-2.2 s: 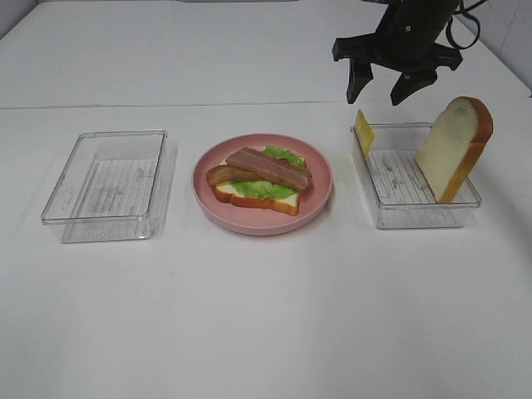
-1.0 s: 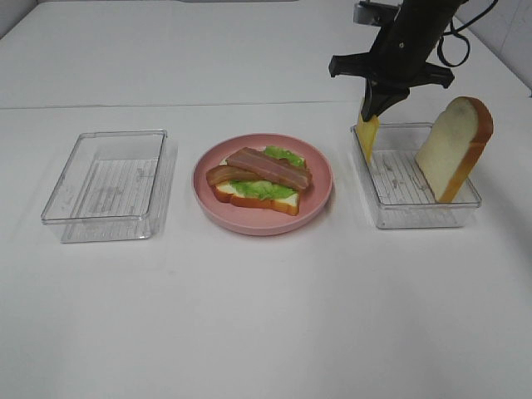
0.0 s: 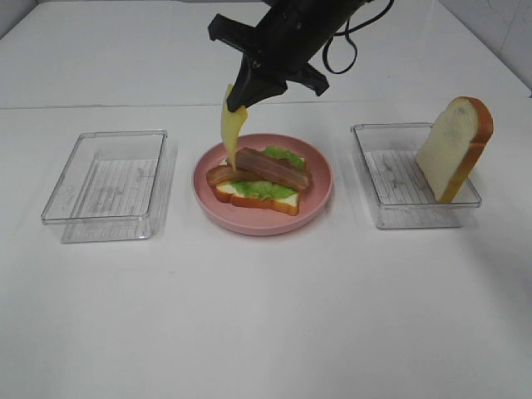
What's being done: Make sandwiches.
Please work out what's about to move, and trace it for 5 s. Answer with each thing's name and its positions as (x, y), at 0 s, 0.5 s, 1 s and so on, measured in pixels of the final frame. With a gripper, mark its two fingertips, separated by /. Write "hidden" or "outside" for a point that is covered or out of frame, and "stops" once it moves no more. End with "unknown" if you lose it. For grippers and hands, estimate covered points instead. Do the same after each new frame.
yellow cheese slice: (232, 125) (239, 150) (247, 156) (257, 166) (261, 168) stops
plain white bread slice: (455, 149) (455, 149) (455, 149) (455, 149) (455, 149) (455, 149) (455, 149) (455, 149) (455, 149) (455, 149) (453, 136)
black robot gripper: (230, 111)/(240, 107) (237, 137)/(246, 135) (256, 146)/(264, 143) (269, 144)/(283, 142) (282, 119)/(317, 119) (335, 84)/(386, 87) (430, 59)/(486, 63) (451, 70)/(507, 75) (447, 99)/(498, 104) (449, 126)/(489, 124) (454, 113)/(484, 107)

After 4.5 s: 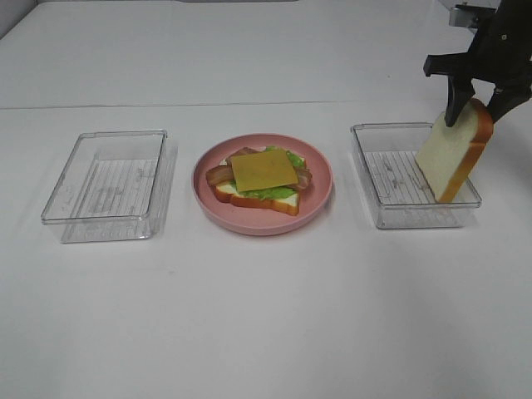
plain white bread slice: (455, 149) (452, 135) (403, 125) (313, 118) (262, 130) (251, 146) (257, 154) (260, 161) stops
black robot gripper: (450, 126)/(489, 123) (455, 112)/(484, 105) (412, 102)/(436, 98) (326, 96)/(350, 99) (278, 108)/(301, 117) (269, 127)/(290, 137) (264, 128)/(299, 155) (285, 144)/(335, 168) (368, 127)/(423, 142) (466, 101)/(524, 107) outside

